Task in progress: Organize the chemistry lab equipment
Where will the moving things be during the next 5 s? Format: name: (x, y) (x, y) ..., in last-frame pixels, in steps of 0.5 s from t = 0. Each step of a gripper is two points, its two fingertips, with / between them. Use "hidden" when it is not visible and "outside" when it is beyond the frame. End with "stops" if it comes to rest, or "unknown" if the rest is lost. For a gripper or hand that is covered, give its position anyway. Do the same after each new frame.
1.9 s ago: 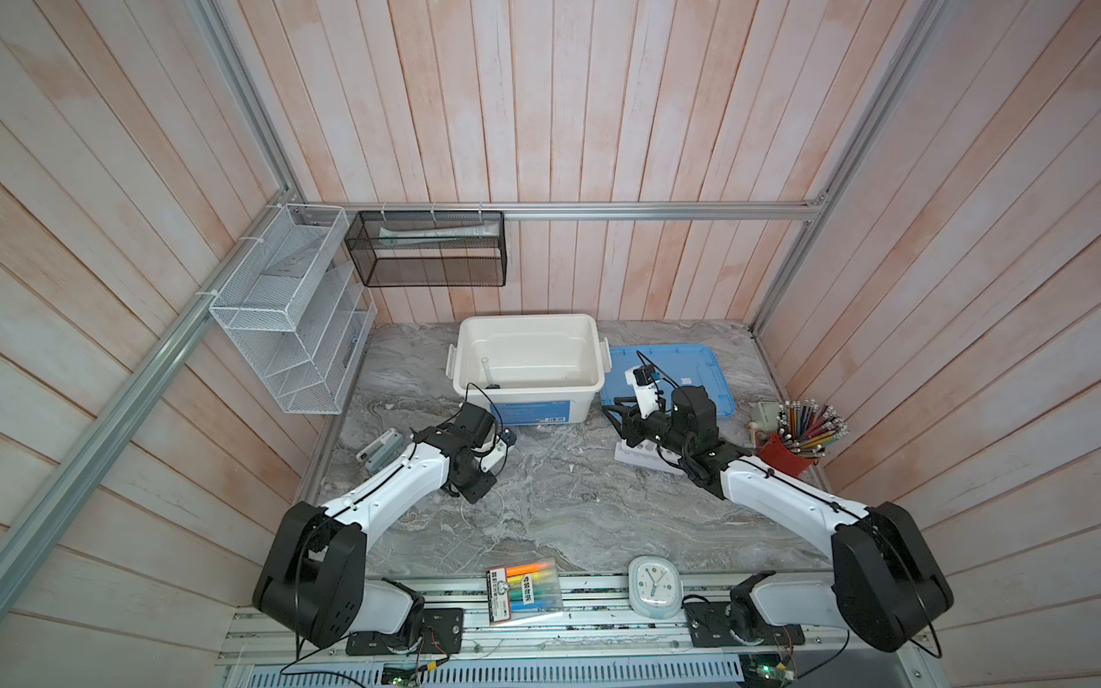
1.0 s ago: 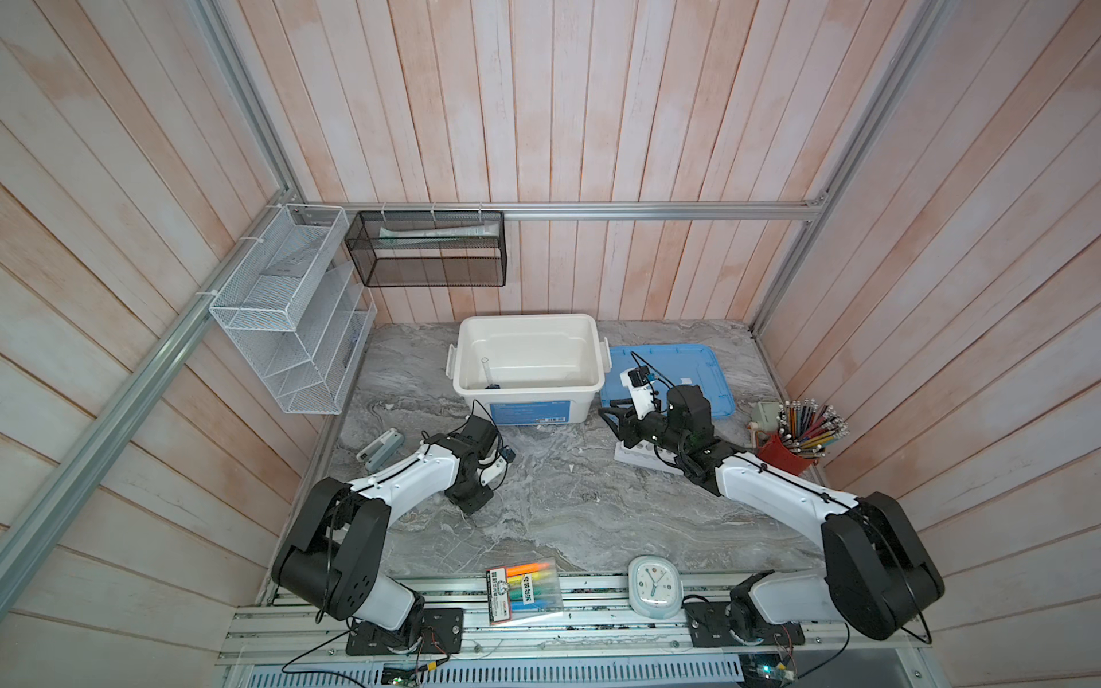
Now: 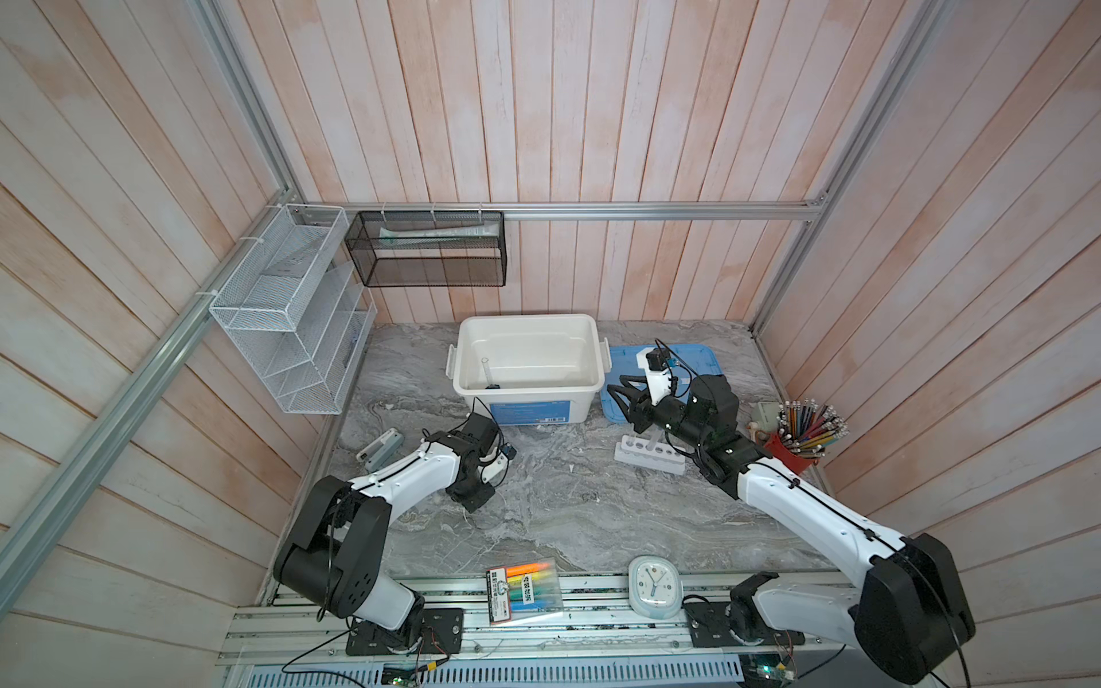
clear glass flask: (494, 494) (502, 470) (524, 390) (529, 351) (526, 355) (525, 365) (531, 374) stops
robot's left gripper: (473, 495)/(474, 496) (482, 463)/(483, 464) (503, 377)/(503, 377) (519, 330)/(519, 330) (505, 347)/(506, 347) (507, 356)/(508, 356) (512, 366)/(513, 367) (512, 370)/(513, 370) stops

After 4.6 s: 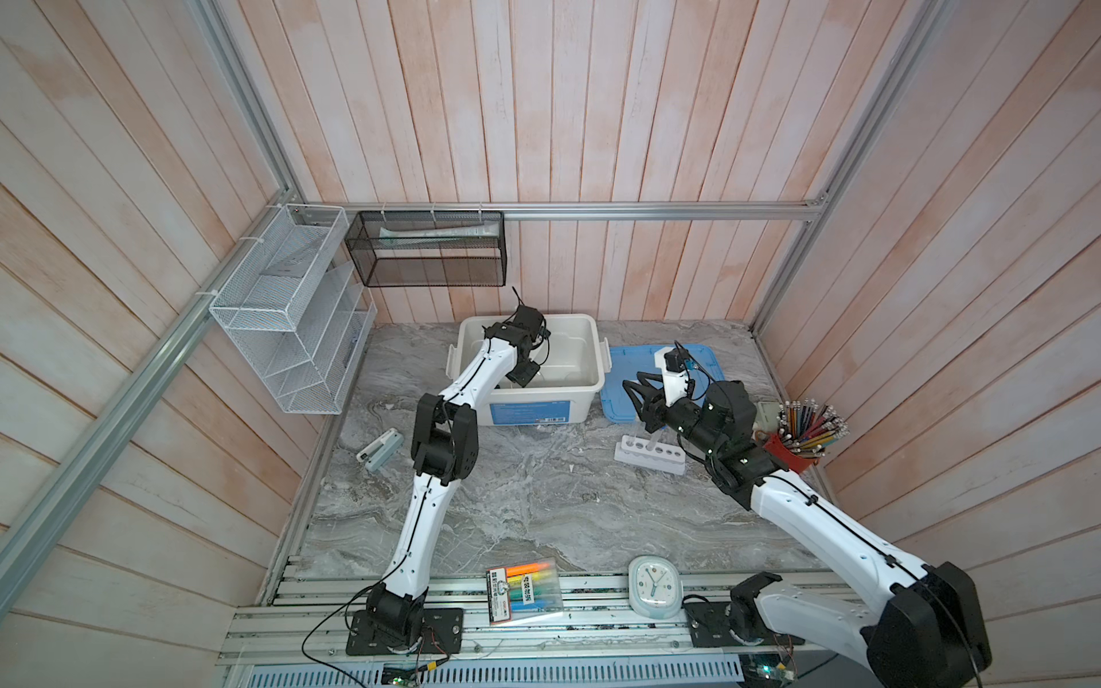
robot's left gripper: (514, 372)/(516, 374) (510, 370)/(518, 376) (516, 348)/(529, 359) (495, 303)/(537, 327) (439, 345)/(488, 357) (441, 363)/(489, 374) (444, 371)/(490, 383) stops
robot's right gripper: (625, 382)/(637, 375) (625, 382)/(637, 375) (655, 361)/(672, 357) (712, 368)/(732, 369) (722, 376)/(740, 377) (723, 389)/(739, 390) (721, 391)/(734, 392) (718, 395)/(730, 396) (726, 386)/(737, 387) (724, 387)/(734, 388) (723, 386)/(727, 387)

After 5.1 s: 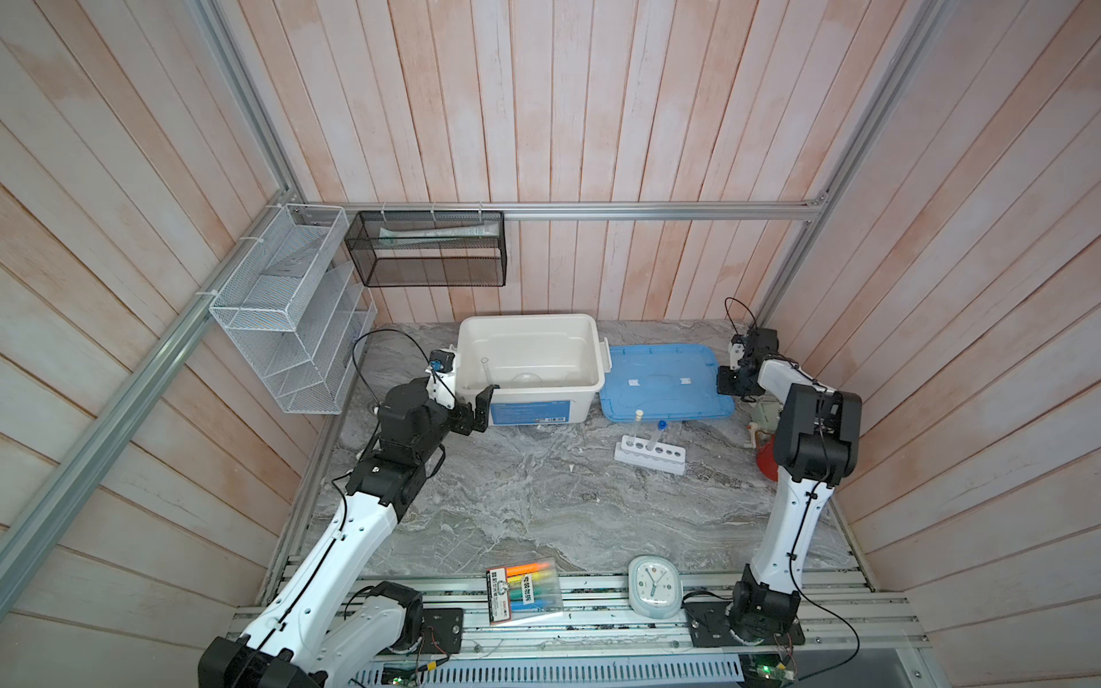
blue plastic lid: (664, 382) (661, 375) (659, 375) (660, 374) (660, 374) (668, 363) (682, 336) (695, 327) (698, 306) (661, 311) (651, 311)
robot's left gripper: (446, 376)/(491, 388) (446, 377)/(491, 389) (448, 378)/(493, 390) (448, 378)/(493, 391) (448, 379)/(493, 391) (451, 378)/(495, 392) (455, 379)/(498, 394) (463, 381)/(504, 397) (495, 370)/(531, 391) (545, 341)/(569, 360) (554, 324)/(574, 337)
robot's right gripper: (724, 386)/(725, 386) (719, 390)/(728, 391) (721, 398)/(730, 399) (720, 401)/(726, 402) (722, 400)/(723, 400) (735, 384)/(736, 384) (755, 359)/(755, 359) (772, 354)/(773, 354) (783, 339)/(784, 339) (751, 335)/(752, 335) (744, 330)/(745, 330)

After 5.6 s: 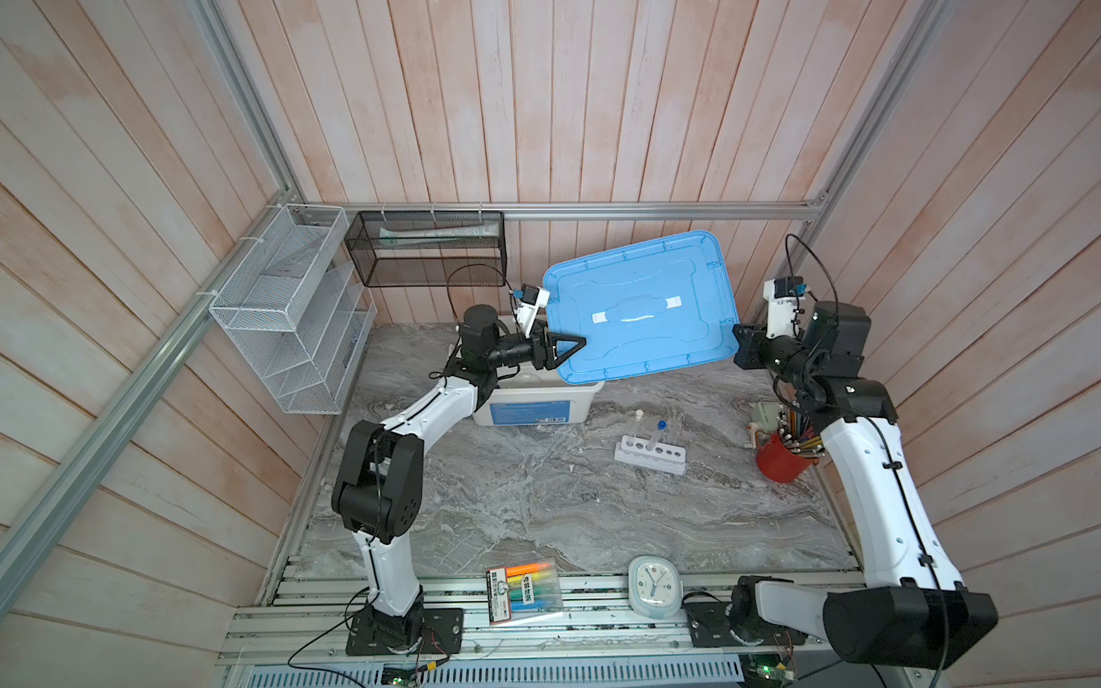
blue plastic lid: (640, 310) (633, 311) (630, 312) (626, 310) (623, 306) (580, 284) (569, 280) (558, 315) (558, 338) (565, 348) (568, 334)
robot's left gripper: (573, 329)/(584, 340) (574, 328)/(583, 336) (574, 329)/(581, 335) (572, 329)/(576, 333) (568, 326)/(572, 329) (531, 306)/(537, 310) (510, 323)/(515, 328) (519, 336)/(522, 341) (528, 353)/(529, 358) (538, 368)/(538, 372) (540, 368)/(535, 396)
robot's right gripper: (736, 328)/(736, 328) (728, 335)/(729, 335) (724, 337)/(725, 337) (723, 333)/(723, 333) (702, 329)/(717, 329) (706, 323)/(732, 324) (687, 304)/(707, 307) (649, 310)/(655, 318) (616, 316)/(615, 330) (603, 322)/(600, 332) (604, 325)/(602, 328)

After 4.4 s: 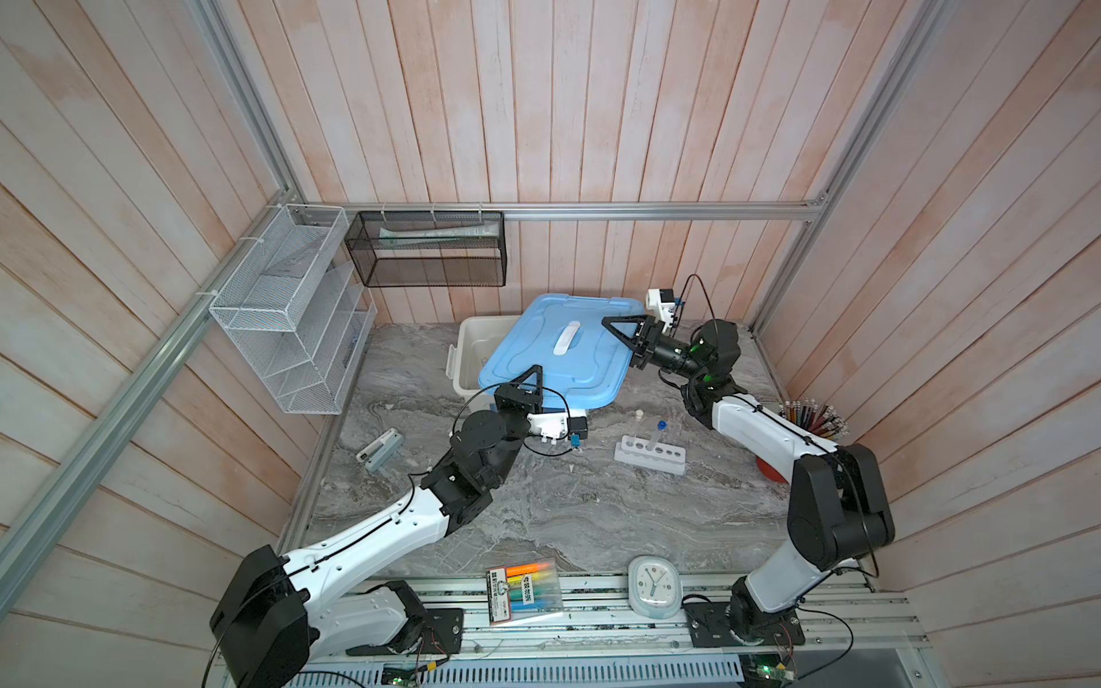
blue plastic lid: (564, 351) (567, 337) (572, 322) (575, 311) (571, 309) (561, 316) (556, 318) (556, 320) (545, 325) (519, 322) (527, 338)
robot's left gripper: (539, 367)/(540, 371) (539, 373)/(534, 393) (525, 361)/(543, 394) (452, 359)/(504, 370) (479, 368)/(498, 362) (501, 361)/(510, 355) (507, 359)/(512, 354) (510, 354)/(511, 353) (500, 354)/(500, 354) (471, 345)/(471, 344) (474, 354)/(474, 354)
robot's right gripper: (603, 321)/(600, 333) (601, 330)/(600, 333) (609, 314)/(607, 318) (614, 304)/(612, 307) (607, 309)/(606, 311) (593, 315)/(591, 317) (592, 326)/(591, 328) (593, 325)/(591, 327) (604, 326)/(601, 335) (631, 309)/(632, 318) (612, 306)/(619, 308)

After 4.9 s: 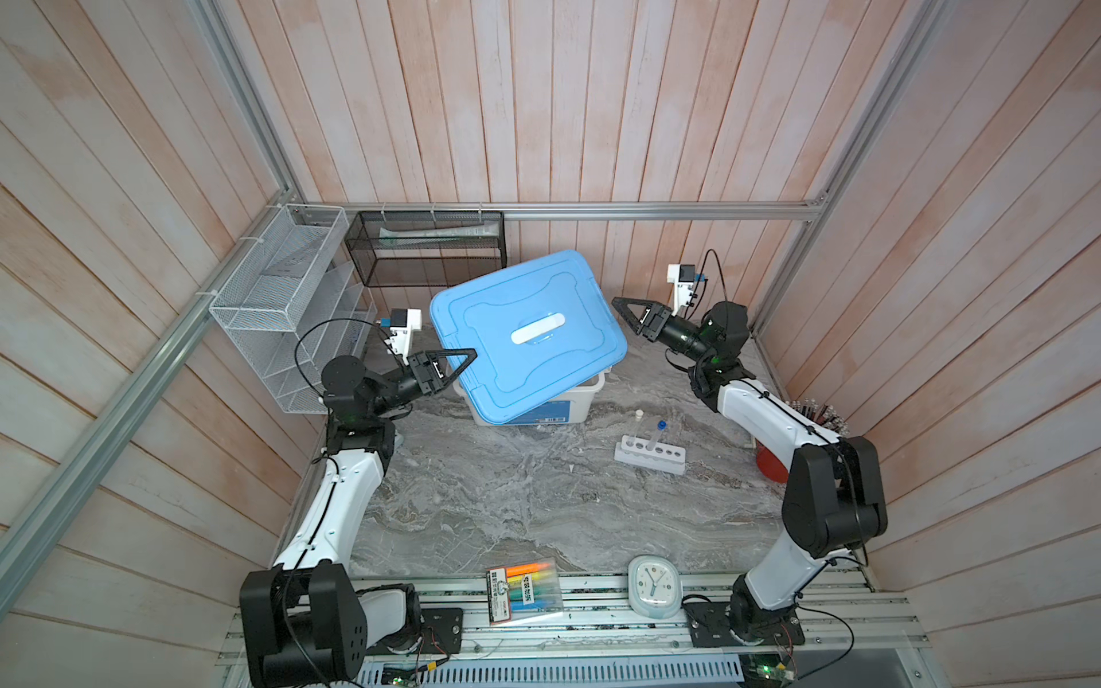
robot's right gripper: (614, 300)/(621, 302) (602, 323)/(608, 325) (594, 326)/(599, 329) (592, 327)/(597, 329) (593, 325)/(598, 328) (593, 324)/(598, 327) (588, 333)/(596, 336) stops

